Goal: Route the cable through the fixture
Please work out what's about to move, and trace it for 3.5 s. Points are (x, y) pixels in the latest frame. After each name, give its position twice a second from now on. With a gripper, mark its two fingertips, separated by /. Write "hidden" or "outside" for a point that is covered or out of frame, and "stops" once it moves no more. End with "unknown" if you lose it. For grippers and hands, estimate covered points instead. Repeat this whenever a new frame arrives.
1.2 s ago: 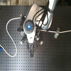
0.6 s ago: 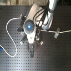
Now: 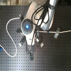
white cable: (30, 29) (30, 30) (31, 30) (31, 30) (31, 30) (31, 30) (32, 30) (31, 29)
robot's right gripper: (32, 32)/(32, 31) (33, 32)/(33, 32) (32, 34)/(32, 33) (32, 33)/(32, 33) (33, 33)/(33, 33) (33, 33)/(33, 33) (34, 33)/(34, 33) (33, 32)/(33, 32)

